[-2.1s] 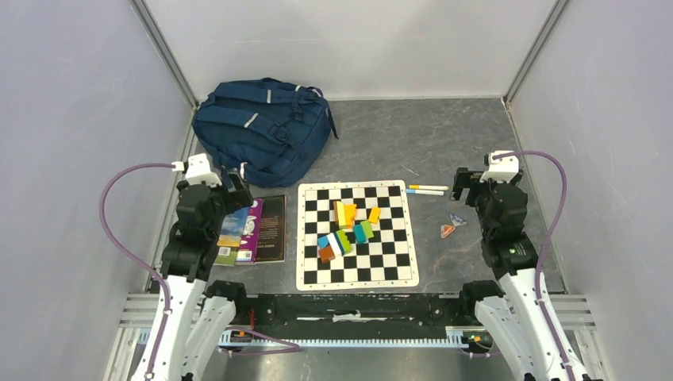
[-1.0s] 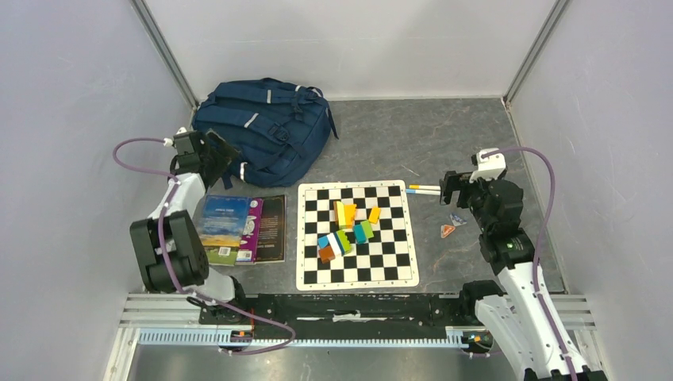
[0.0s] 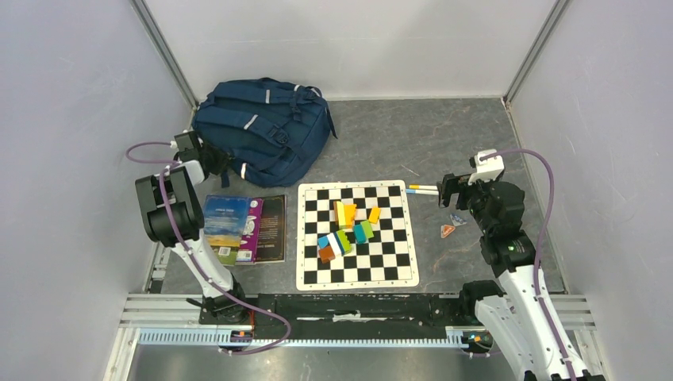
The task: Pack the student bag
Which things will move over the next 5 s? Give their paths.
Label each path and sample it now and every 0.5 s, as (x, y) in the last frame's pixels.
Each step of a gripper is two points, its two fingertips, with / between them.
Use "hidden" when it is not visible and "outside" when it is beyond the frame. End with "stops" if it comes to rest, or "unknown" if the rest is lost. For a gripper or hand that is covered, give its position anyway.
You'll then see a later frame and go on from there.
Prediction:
navy blue backpack: (263, 132) (273, 126) (286, 128) (291, 133) (294, 134) (294, 134) (292, 131) (314, 137) (321, 139) stops
robot's left gripper: (234, 158)/(234, 158) (240, 133)/(240, 133) (253, 122)/(253, 122) (258, 125)/(258, 125) (259, 126)/(259, 126) (261, 127)/(261, 127) (264, 128)/(264, 128) (255, 107)/(278, 111) (248, 170)/(272, 167) (266, 173)/(284, 164) (277, 167)/(288, 158)
robot's right gripper: (438, 182)/(469, 176) (437, 187)/(467, 182) (408, 182)/(434, 169) (320, 162)/(342, 134) (291, 182)/(303, 153) (294, 182)/(309, 157) (312, 161)/(312, 160) (345, 125)/(345, 125) (357, 125)/(357, 125) (359, 129)/(359, 129) (361, 134)/(361, 134)

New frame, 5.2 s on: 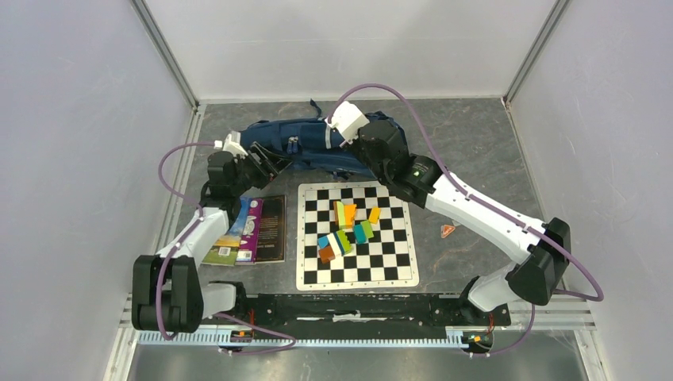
navy blue backpack: (323, 144) (321, 146) (313, 155) (312, 160) (312, 164) (312, 168) (313, 169) (309, 156) (302, 163) (302, 179) (308, 177)
robot's left gripper: (281, 169)/(292, 160) (285, 159)/(285, 159) (273, 154)/(273, 154) (271, 171)/(271, 171) (270, 172)/(270, 172) (270, 173)/(270, 173) (270, 171)/(270, 171) (268, 161)/(268, 161) (254, 151)/(254, 151) (262, 181)/(262, 181) (259, 166)/(277, 160)
robot's right gripper: (361, 135)/(361, 135) (361, 136)/(361, 136) (366, 130)/(366, 130) (349, 146)/(377, 123) (372, 180)/(398, 152) (373, 222)/(391, 195) (369, 210)/(383, 192) (369, 181)/(369, 181) (376, 160)/(376, 160) (379, 186)/(379, 186) (378, 168)/(384, 166)

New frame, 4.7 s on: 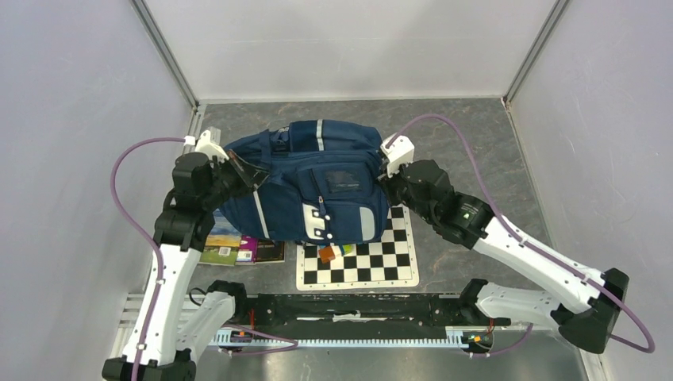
navy blue backpack: (307, 182) (308, 170) (305, 156) (305, 156) (305, 156) (304, 155) (303, 155) (304, 154) (317, 156) stops
robot's left gripper: (267, 171)/(267, 171) (249, 169)/(274, 162) (254, 206)/(278, 201) (268, 203)/(289, 200) (246, 188)/(267, 174) (227, 188)/(245, 170) (241, 186)/(245, 182) (247, 169)/(247, 169) (284, 180)/(284, 180) (273, 176)/(295, 169) (244, 178)/(262, 163)
robot's right gripper: (379, 177)/(379, 177) (375, 160)/(402, 150) (369, 166)/(399, 152) (368, 195)/(395, 181) (360, 187)/(387, 181) (345, 175)/(372, 172) (350, 176)/(357, 176) (355, 154)/(355, 154) (367, 139)/(376, 137) (362, 164)/(387, 158) (361, 194)/(379, 198)

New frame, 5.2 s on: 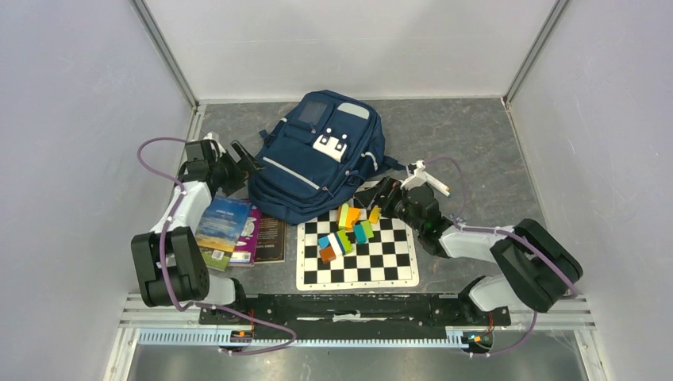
navy blue backpack: (319, 157) (319, 157) (319, 157) (333, 156) (343, 160) (344, 159) (344, 159) (344, 159) (342, 158) (357, 147) (366, 152)
robot's left gripper: (246, 182)/(264, 166) (249, 185)/(266, 169) (253, 183)/(270, 168) (232, 170)/(253, 156) (236, 174)/(256, 160) (247, 175)/(266, 162) (251, 175)/(270, 163) (251, 176)/(270, 164) (250, 176)/(269, 164) (244, 174)/(264, 161) (252, 174)/(273, 163)
robot's right gripper: (356, 194)/(373, 199) (339, 190)/(356, 197) (338, 184)/(341, 185) (350, 166)/(350, 166) (373, 173)/(382, 174) (383, 190)/(404, 189) (367, 207)/(385, 208) (359, 205)/(376, 209) (360, 196)/(360, 196) (381, 167)/(381, 167) (402, 177)/(421, 178)

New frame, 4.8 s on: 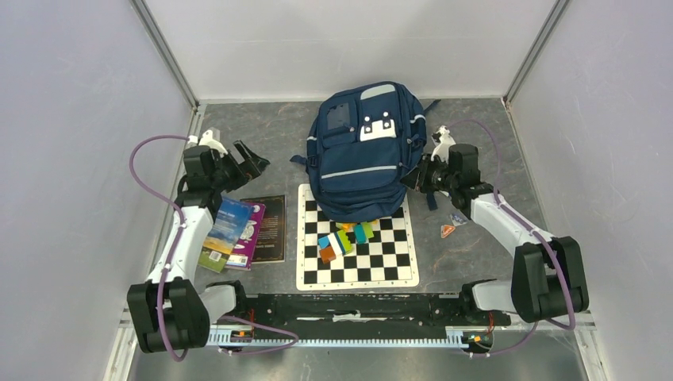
robot's left gripper: (247, 174)/(268, 162) (256, 176)/(276, 165) (259, 178)/(279, 168) (260, 180)/(280, 169) (260, 175)/(281, 167) (287, 172)/(307, 177) (292, 193)/(309, 201) (303, 180)/(319, 186) (311, 173)/(316, 175) (313, 174)/(315, 174) (316, 181)/(316, 181)
robot's right gripper: (401, 180)/(404, 180) (402, 174)/(428, 168) (336, 210)/(351, 184) (327, 209)/(336, 189) (332, 188)/(332, 188) (361, 209)/(361, 209) (364, 208)/(364, 208) (362, 207)/(362, 207) (357, 207)/(357, 207) (355, 207)/(355, 207) (351, 208)/(351, 208)

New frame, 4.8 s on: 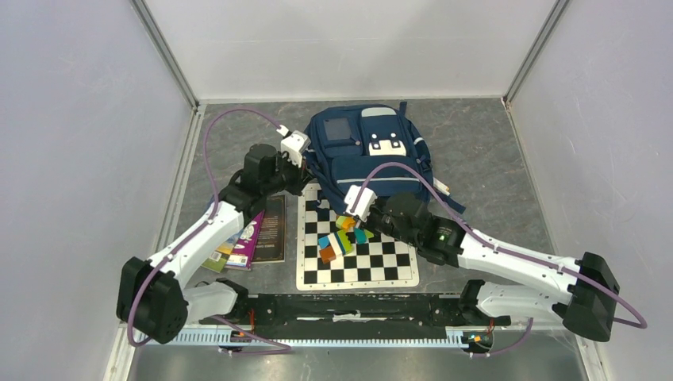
navy blue backpack: (369, 159) (369, 159) (369, 159) (370, 159) (372, 160) (370, 160) (365, 162) (361, 164) (353, 168) (348, 171) (345, 174)
robot's left gripper: (314, 176)/(314, 176) (301, 175)/(308, 178) (300, 167)/(315, 173) (303, 172)/(316, 176) (311, 168)/(316, 169) (309, 163)/(310, 164) (306, 171)/(306, 171) (301, 184)/(302, 184) (307, 200)/(308, 200) (308, 204)/(309, 204) (299, 217)/(299, 217)
robot's right gripper: (352, 208)/(352, 208) (351, 207)/(351, 207) (351, 207)/(351, 207) (350, 208)/(350, 208) (349, 206)/(349, 206) (347, 205)/(347, 205) (345, 207)/(345, 207) (344, 212)/(344, 212) (344, 223)/(344, 223) (335, 227)/(335, 227) (341, 218)/(361, 195)

